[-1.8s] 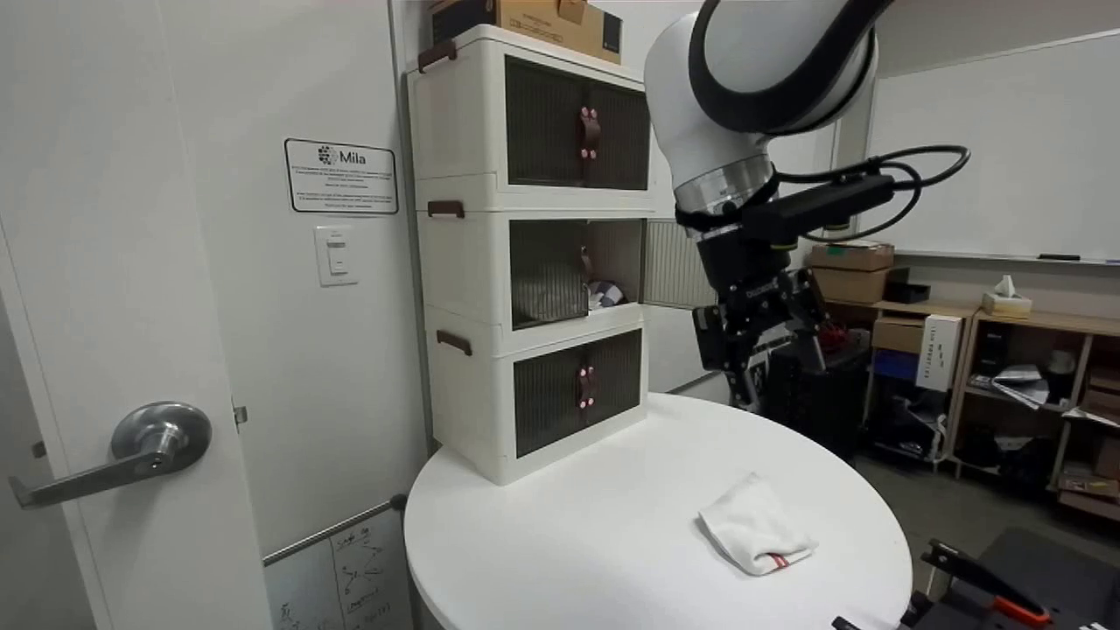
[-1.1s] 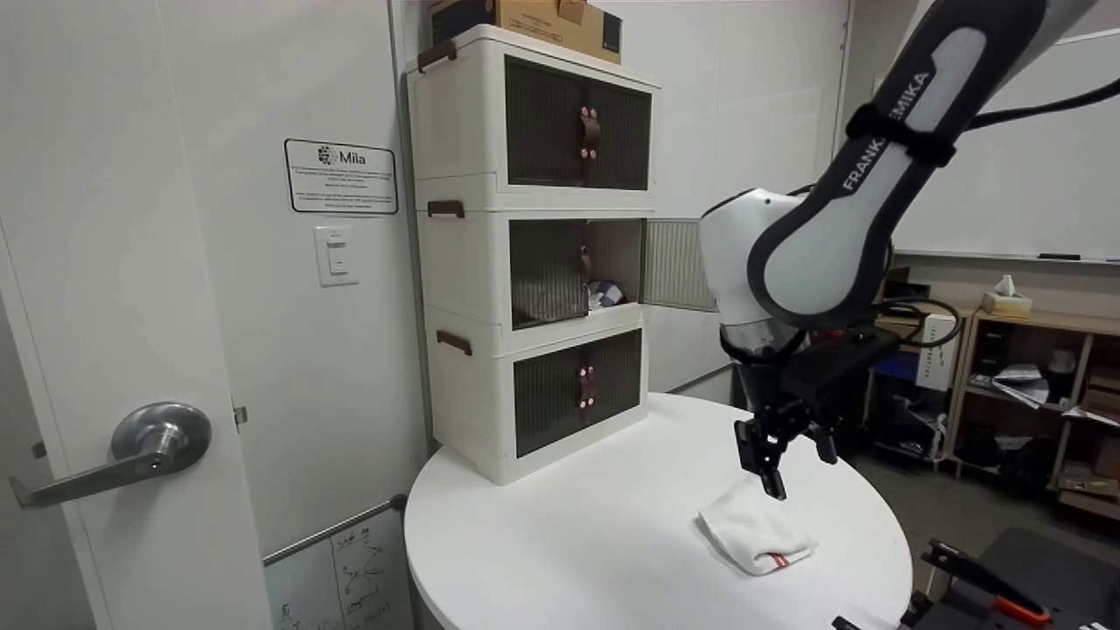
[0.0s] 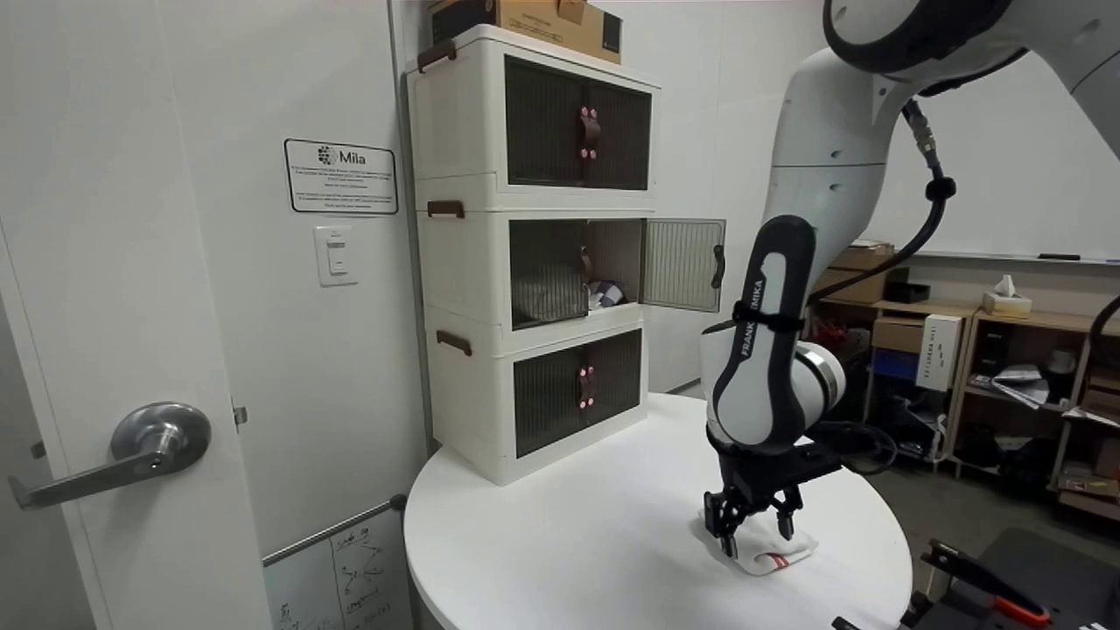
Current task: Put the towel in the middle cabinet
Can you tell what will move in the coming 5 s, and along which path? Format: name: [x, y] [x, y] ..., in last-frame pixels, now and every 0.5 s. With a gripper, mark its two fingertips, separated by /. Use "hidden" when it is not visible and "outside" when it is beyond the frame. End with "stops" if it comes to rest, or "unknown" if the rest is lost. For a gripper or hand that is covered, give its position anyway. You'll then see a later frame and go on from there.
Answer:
white towel with red stripes: [756, 527] [758, 530] [761, 532] [760, 519] [719, 459] [689, 414] [691, 408] [691, 398] [661, 373] [634, 334] [619, 308]
gripper: [781, 537]/[733, 555] [774, 550]/[735, 562] [769, 549]/[755, 553] [760, 535]/[747, 535] [720, 461]/[710, 460] [698, 398]/[689, 397] [698, 398]/[689, 397] [699, 390]/[691, 387] [661, 369]/[654, 366] [621, 325]/[615, 321] [596, 298]/[591, 294]

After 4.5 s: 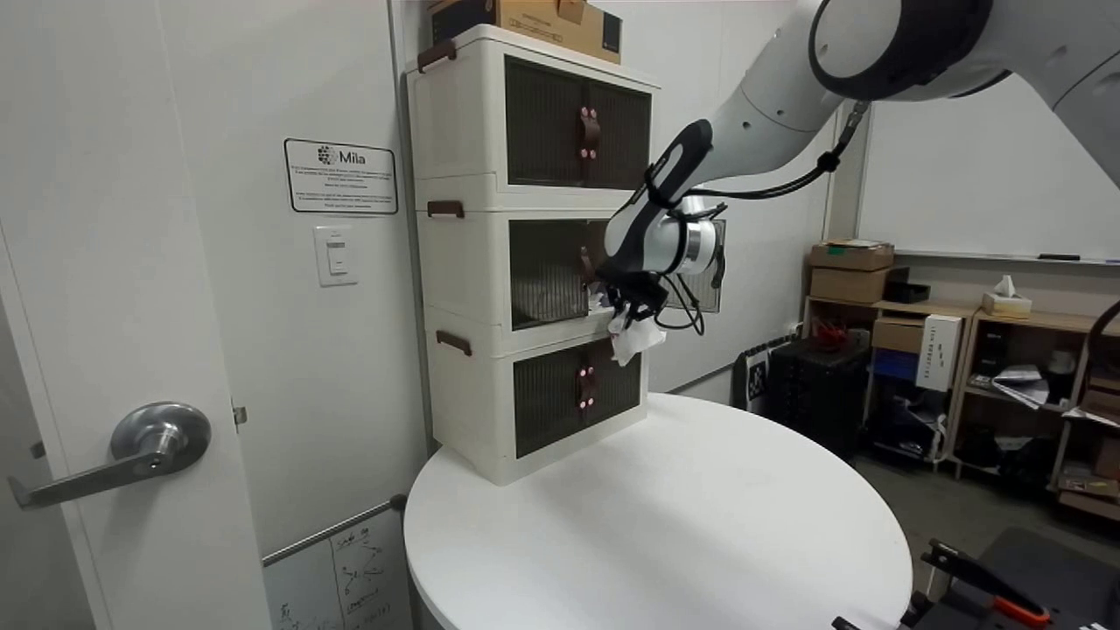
white towel with red stripes: [635, 336] [620, 310] [619, 297] [619, 296] [619, 294] [629, 291] [627, 288] [623, 287] [619, 290] [610, 289] [606, 290]
gripper: [623, 327]/[617, 324] [597, 300]/[592, 296] [594, 283]/[589, 278] [592, 280]/[588, 276] [592, 281]/[588, 276] [621, 266]/[619, 260] [618, 264]/[618, 258] [612, 252]/[613, 245] [601, 257]/[602, 250] [573, 250]/[575, 244] [563, 251]/[566, 236]

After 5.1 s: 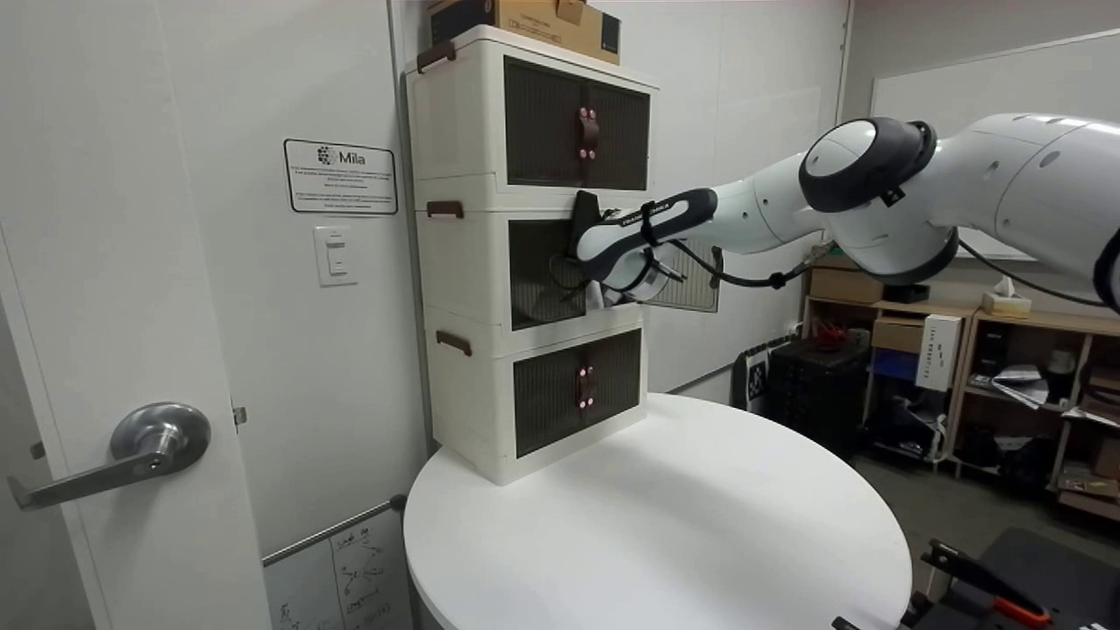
gripper: [562, 254]/[566, 234] [562, 258]/[567, 232] [564, 267]/[568, 235] [601, 299]/[597, 266] [603, 300]/[597, 267] [600, 278]/[592, 245] [598, 273]/[589, 240] [608, 280]/[590, 249] [619, 281]/[595, 252] [612, 308]/[584, 284] [609, 326]/[579, 305]

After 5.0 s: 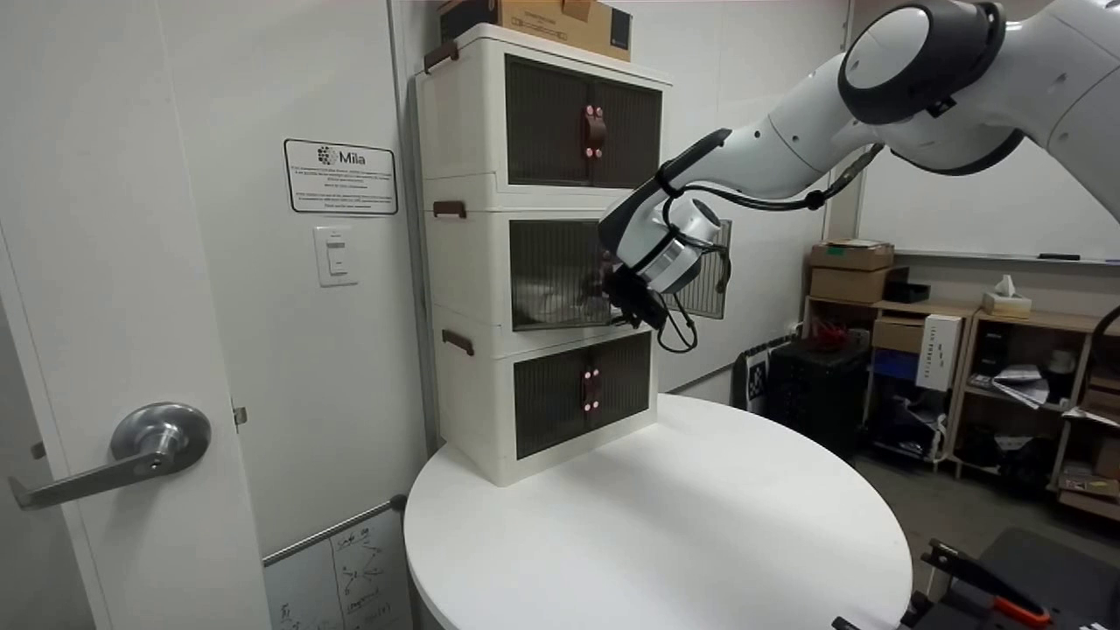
gripper: [609, 326]/[579, 305] [624, 268]/[596, 245] [631, 265]/[603, 243] [653, 258]/[630, 236] [659, 252]/[639, 223] [667, 230]/[654, 212] [680, 220]/[672, 207] [716, 301]/[701, 302] [770, 301]/[742, 319] [817, 292]/[774, 314] [818, 293]/[774, 314]

